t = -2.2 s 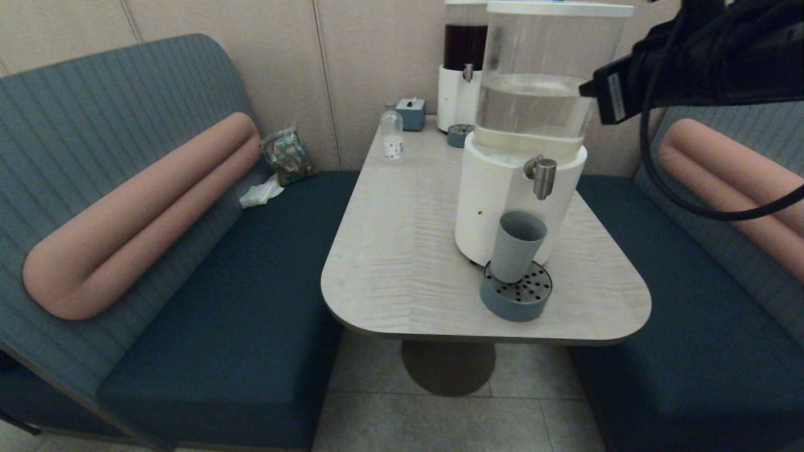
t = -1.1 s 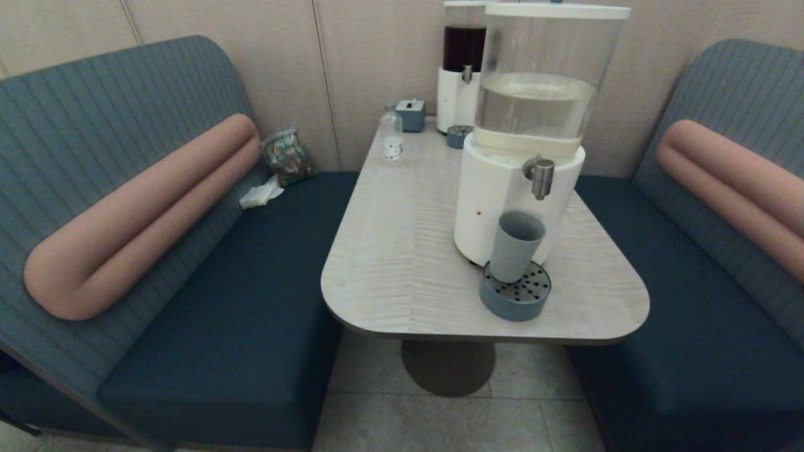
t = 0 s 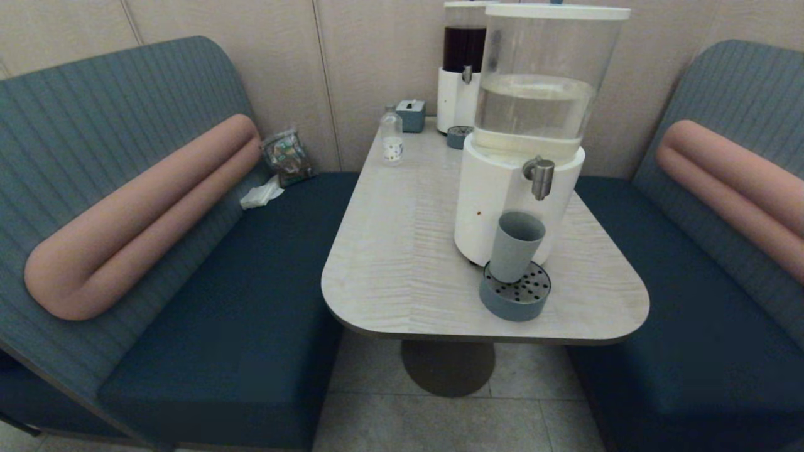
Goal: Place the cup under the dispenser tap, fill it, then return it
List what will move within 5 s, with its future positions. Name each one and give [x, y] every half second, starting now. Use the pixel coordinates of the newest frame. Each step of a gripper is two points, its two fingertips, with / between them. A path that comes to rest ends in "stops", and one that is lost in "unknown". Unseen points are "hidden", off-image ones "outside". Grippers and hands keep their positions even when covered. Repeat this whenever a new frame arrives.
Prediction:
robot's left gripper: outside outside outside outside outside [208, 227]/[209, 227] [315, 228]/[323, 231] [373, 234]/[407, 249] [420, 255]/[465, 283] [451, 248]/[505, 278] [470, 256]/[526, 290]

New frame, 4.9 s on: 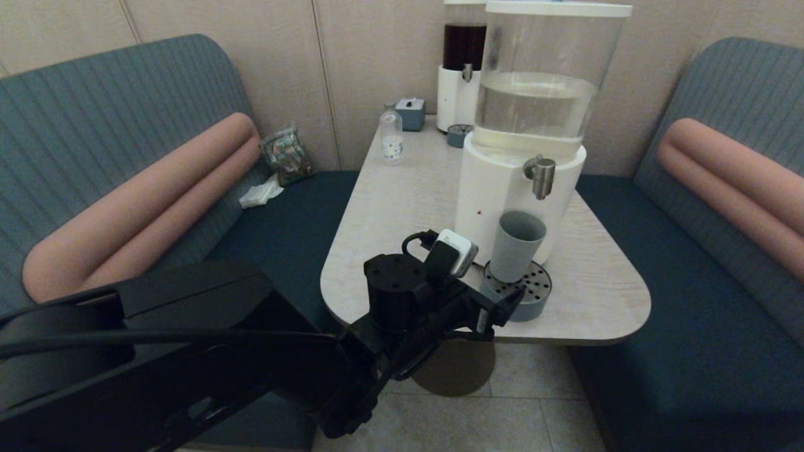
grey cup: [516, 246] [516, 246] [516, 246] [516, 246] [516, 246] [516, 245] [511, 242] [500, 237] [494, 234] [477, 229] [442, 223]
robot's left gripper: [468, 254]/[524, 288] [478, 247]/[534, 279] [487, 239]/[542, 267] [487, 232]/[541, 258] [487, 229]/[540, 252] [485, 225]/[538, 247] [478, 223]/[531, 245] [475, 218]/[529, 239] [485, 225]/[519, 239] [477, 224]/[512, 238] [414, 205]/[448, 216]

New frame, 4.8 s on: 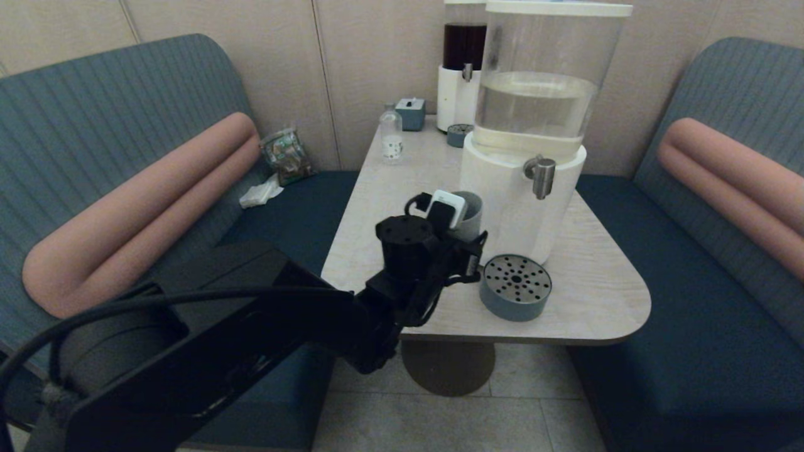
grey cup: [461, 223] [413, 223] [385, 229] [387, 239] stops
robot's left gripper: [447, 216]/[482, 229] [381, 201]/[413, 210] [378, 221]/[407, 229] [374, 227]/[410, 237] [370, 213]/[413, 224] [368, 179]/[413, 189] [351, 105]/[352, 105] [135, 56]/[137, 57] outside outside outside

